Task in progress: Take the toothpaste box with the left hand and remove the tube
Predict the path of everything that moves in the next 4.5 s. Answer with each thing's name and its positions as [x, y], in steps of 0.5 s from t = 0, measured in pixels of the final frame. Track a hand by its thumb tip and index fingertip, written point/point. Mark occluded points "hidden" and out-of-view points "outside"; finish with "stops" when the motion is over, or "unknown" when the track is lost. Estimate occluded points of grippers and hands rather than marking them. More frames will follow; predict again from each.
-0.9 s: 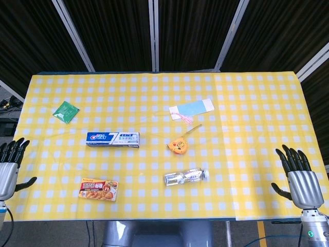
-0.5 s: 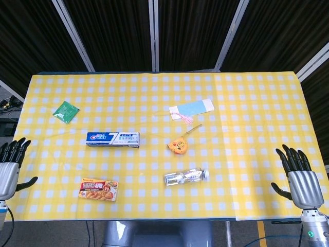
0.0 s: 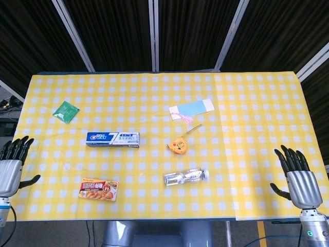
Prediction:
blue and white toothpaste box: [113, 139] [113, 139] [113, 139] [113, 139] [112, 139] [103, 130] [89, 107] [77, 97] [96, 122] [107, 147]
toothpaste tube with white cap: hidden hidden hidden hidden hidden hidden [100, 110] [136, 113] [144, 113] [144, 113]
left robot hand: [40, 176]/[33, 139] [63, 158]/[66, 126] [80, 153]/[86, 126] [101, 150]/[107, 126] [105, 150]/[113, 129] [97, 140]/[105, 119] [60, 121]/[99, 104] [41, 113]/[91, 98] [75, 131]/[99, 111] [87, 151]/[94, 122]
right robot hand: [270, 184]/[275, 150] [270, 184]/[275, 150] [271, 184]/[276, 149] [273, 183]/[280, 148] [274, 182]/[282, 147] stops

